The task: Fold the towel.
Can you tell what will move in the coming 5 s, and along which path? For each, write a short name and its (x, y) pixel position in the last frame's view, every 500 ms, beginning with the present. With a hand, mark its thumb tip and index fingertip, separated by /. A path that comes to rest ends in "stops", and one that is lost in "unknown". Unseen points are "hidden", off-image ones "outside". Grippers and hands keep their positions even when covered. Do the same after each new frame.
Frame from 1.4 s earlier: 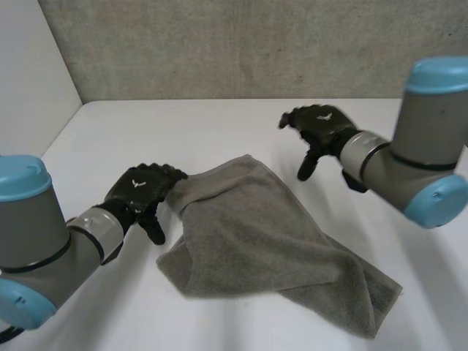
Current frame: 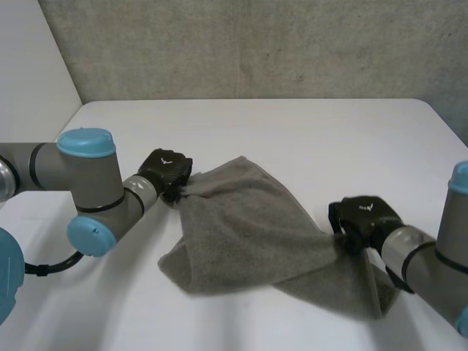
grey towel: (262, 243) (250, 239) (238, 236) (229, 234) (227, 223) (235, 176) (222, 197) (211, 214) stops
left robot hand: (175, 199)/(187, 186) (174, 212)/(193, 182) (173, 225)/(200, 178) (193, 224)/(221, 179) (187, 204)/(207, 178) (131, 121)/(149, 92) (127, 99)/(142, 76) (123, 95)/(135, 75) (96, 125)/(106, 105) (93, 134)/(102, 113) (94, 137)/(103, 116)
right robot hand: (350, 251)/(336, 231) (337, 260)/(315, 233) (325, 268)/(293, 236) (322, 270)/(285, 233) (344, 217)/(314, 185) (375, 110)/(355, 86) (350, 140)/(325, 106) (321, 191)/(295, 148) (278, 293)/(241, 243) (238, 340)/(193, 290) (230, 336)/(191, 293)

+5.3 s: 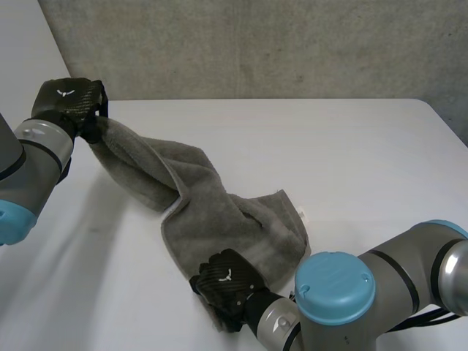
grey towel: (211, 216) (231, 188) (252, 161) (250, 153) (249, 146) (251, 152) (258, 179) (265, 206) (263, 212) stops
left robot hand: (95, 138)/(104, 117) (81, 137)/(93, 113) (67, 137)/(82, 110) (89, 139)/(102, 116) (110, 141)/(122, 122) (128, 149)/(140, 131) (141, 165)/(154, 144) (153, 180)/(169, 158) (153, 192)/(178, 151) (139, 195)/(163, 133) (144, 213)/(164, 144)
right robot hand: (230, 328)/(197, 290) (329, 226)/(303, 193) (429, 123)/(410, 95) (412, 126)/(395, 103) (395, 130)/(379, 112) (386, 138)/(371, 122) (389, 153)/(374, 135) (392, 169)/(377, 148) (396, 184)/(378, 142) (403, 205)/(377, 152) (410, 233)/(388, 198)

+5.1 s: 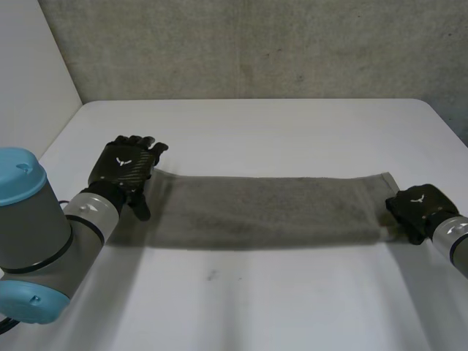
grey towel: (262, 211) (268, 216) (275, 222) (275, 222) (275, 222) (275, 222) (271, 224) (266, 226) (266, 226) (265, 227) (265, 231)
left robot hand: (146, 217)/(165, 148) (140, 218)/(159, 148) (135, 218)/(154, 148) (165, 208)/(190, 139) (230, 223)/(262, 181) (239, 225)/(267, 195) (215, 252)/(244, 216) (190, 279)/(221, 234) (187, 278)/(217, 232) (172, 263)/(200, 216) (160, 248)/(186, 194)
right robot hand: (412, 239)/(390, 209) (313, 258)/(283, 226) (215, 277)/(175, 242) (336, 226)/(308, 166) (347, 222)/(322, 162) (347, 226)/(322, 166) (348, 245)/(318, 184) (350, 260)/(317, 203) (355, 255)/(329, 215) (351, 272)/(324, 224) (336, 238)/(312, 202)

